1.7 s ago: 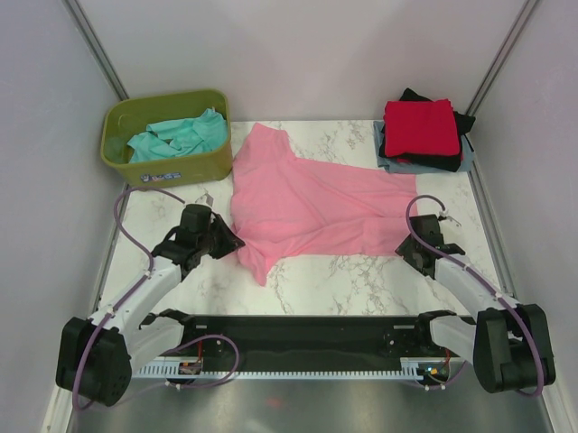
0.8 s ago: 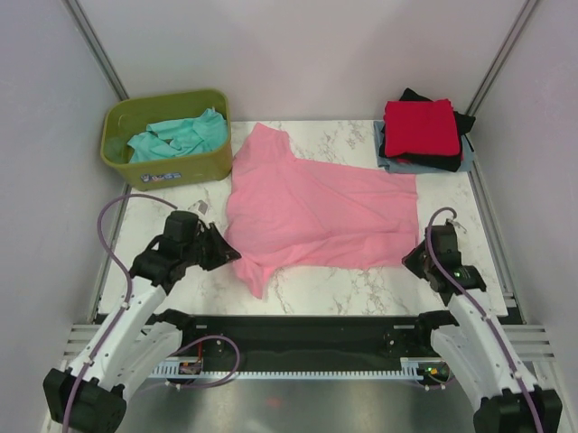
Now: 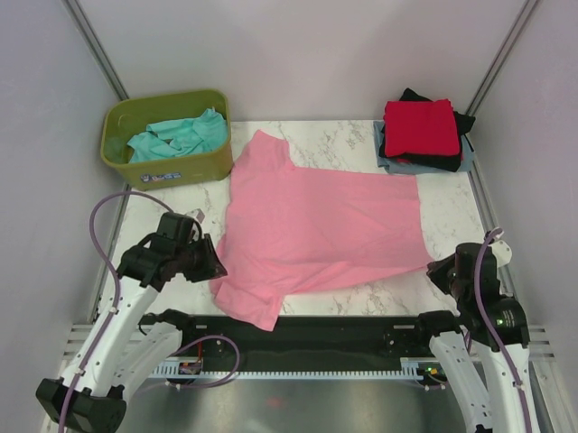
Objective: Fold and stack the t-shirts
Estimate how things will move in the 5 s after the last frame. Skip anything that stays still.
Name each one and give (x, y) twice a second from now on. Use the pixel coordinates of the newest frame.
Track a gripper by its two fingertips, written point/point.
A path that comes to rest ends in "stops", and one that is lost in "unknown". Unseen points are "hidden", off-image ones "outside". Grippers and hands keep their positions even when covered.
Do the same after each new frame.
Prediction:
pink t-shirt: (312, 229) (316, 231) (316, 232) (316, 232) (319, 228) (321, 224) (322, 218) (321, 215) stops
robot's left gripper: (220, 274)/(226, 272) (226, 306)/(247, 302) (226, 320)/(250, 313) (236, 309)/(239, 309) (241, 284)/(241, 284) (235, 264)/(235, 264) (246, 229)/(246, 229) (246, 210)/(246, 210) (250, 203)/(250, 203) (238, 200)/(254, 200) (204, 217)/(229, 210)
robot's right gripper: (430, 265)/(430, 265) (440, 259)/(440, 259) (429, 259)/(429, 259) (429, 259)/(429, 259) (432, 265)/(432, 265) (424, 262)/(424, 262) (423, 242)/(423, 242) (426, 234)/(426, 234) (426, 234)/(426, 234) (412, 225)/(435, 243) (422, 228)/(443, 251)

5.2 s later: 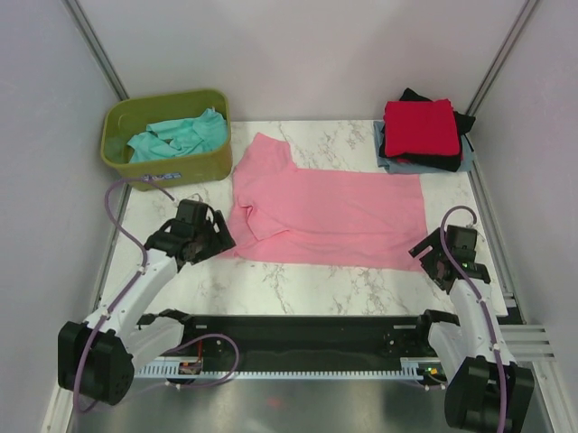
robot's left gripper: (210, 253)/(233, 243) (213, 256)/(232, 240) (214, 260)/(229, 245) (223, 244)/(223, 244) (211, 239)/(211, 239) (208, 250)/(220, 241) (225, 245)/(234, 239) (226, 263)/(233, 257) stops
robot's right gripper: (411, 252)/(430, 274) (420, 261)/(420, 261) (424, 261)/(424, 261) (427, 261)/(427, 261) (432, 257)/(432, 257) (428, 237)/(445, 262) (339, 198)/(362, 201) (250, 220)/(268, 206) (241, 236)/(255, 221) (259, 219)/(261, 217) (281, 179)/(297, 166)

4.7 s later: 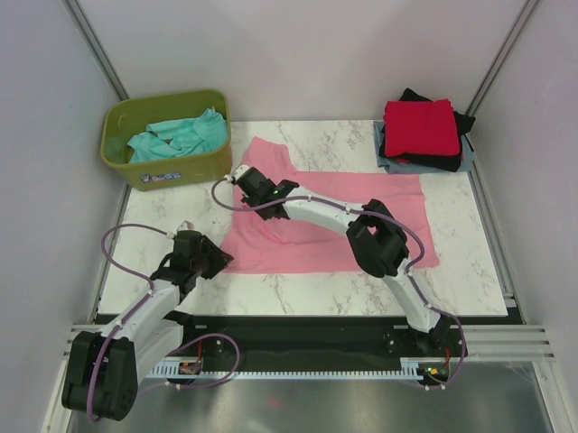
pink t-shirt: (319, 218) (319, 218) (319, 218) (319, 218) (319, 218) (322, 219) (324, 231) (325, 237) stops
robot's left gripper: (225, 263)/(231, 257) (226, 263)/(232, 258) (216, 244)/(228, 236) (214, 267)/(229, 256) (219, 265)/(230, 256) (226, 251)/(226, 251) (227, 263)/(227, 262) (212, 240)/(226, 231) (251, 151)/(264, 149) (251, 146)/(265, 145) (249, 156)/(257, 155)
robot's right gripper: (269, 208)/(271, 206) (293, 182)/(311, 172) (375, 214)/(404, 222) (412, 250)/(430, 273) (423, 256)/(427, 262) (439, 256)/(439, 256) (441, 266)/(441, 266) (441, 242)/(455, 271) (426, 219)/(442, 244) (411, 215)/(430, 235) (410, 214)/(430, 234)

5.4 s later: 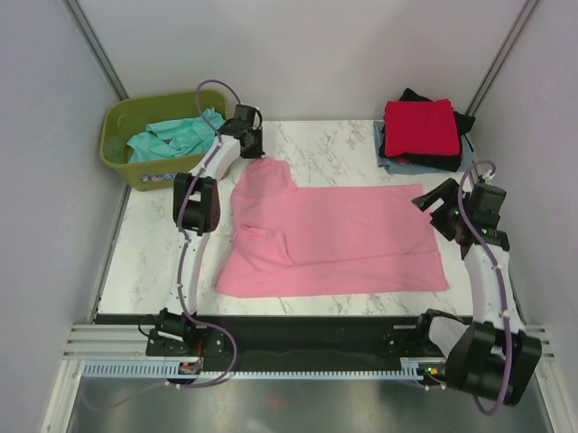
pink t-shirt: (325, 237) (327, 236) (327, 238) (328, 240) (330, 243) (333, 250) (334, 257) (333, 258) (332, 258) (332, 258) (334, 250)
robot's left gripper: (261, 157)/(261, 157) (277, 130)/(277, 130) (272, 155)/(272, 155) (271, 159)/(271, 159) (254, 177)/(254, 177) (238, 211)/(238, 211) (234, 236)/(234, 236) (230, 247)/(231, 247) (221, 262)/(234, 260) (242, 253)/(255, 251) (255, 240)/(266, 238)
robot's right gripper: (414, 200)/(431, 220) (422, 177)/(435, 190) (417, 179)/(430, 189) (418, 185)/(418, 185) (421, 183)/(421, 183) (425, 203)/(425, 203) (441, 215)/(441, 215) (436, 230)/(436, 230) (439, 226)/(457, 247) (390, 217)/(412, 228) (362, 228)/(384, 236)

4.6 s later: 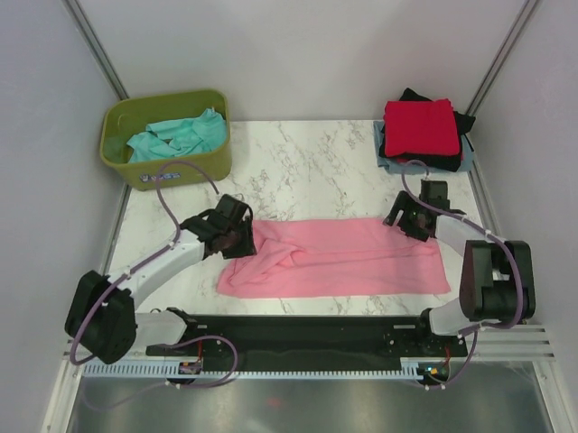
pink t-shirt: (332, 258) (334, 249) (304, 244) (295, 241) stops
robot's left gripper: (243, 254)/(255, 252) (260, 231)/(271, 229) (293, 162)/(308, 161) (284, 129)/(308, 130) (210, 171)/(242, 170) (196, 237)/(225, 237) stops
robot's right gripper: (384, 222)/(405, 233) (360, 231)/(382, 239) (294, 261)/(316, 269) (280, 205)/(308, 206) (292, 176)/(316, 177) (299, 168)/(314, 170) (303, 174)/(316, 175) (307, 177)/(312, 177) (261, 197)/(275, 194) (271, 176)/(296, 173) (285, 168)/(307, 168)

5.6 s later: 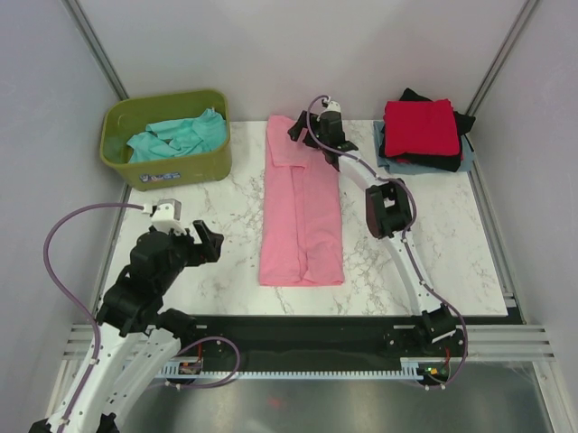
pink t-shirt: (302, 205) (302, 205) (302, 205) (302, 205) (302, 205) (302, 205) (302, 205) (301, 213) (300, 197) (300, 185) (300, 182)
robot's left gripper: (194, 237)/(221, 235) (217, 240)/(243, 237) (239, 266)/(260, 261) (246, 274)/(265, 268) (252, 276)/(267, 271) (254, 278)/(266, 274) (262, 278)/(262, 278) (262, 288)/(262, 288) (268, 253)/(268, 253) (265, 205)/(265, 205) (268, 178)/(268, 178)
robot's right gripper: (289, 133)/(309, 138) (290, 127)/(313, 128) (339, 249)/(363, 256) (336, 271)/(349, 275) (338, 276)/(344, 278) (338, 278)/(342, 279) (338, 278)/(338, 278) (345, 288)/(345, 288) (340, 244)/(340, 244) (340, 196)/(340, 196) (336, 174)/(336, 174)

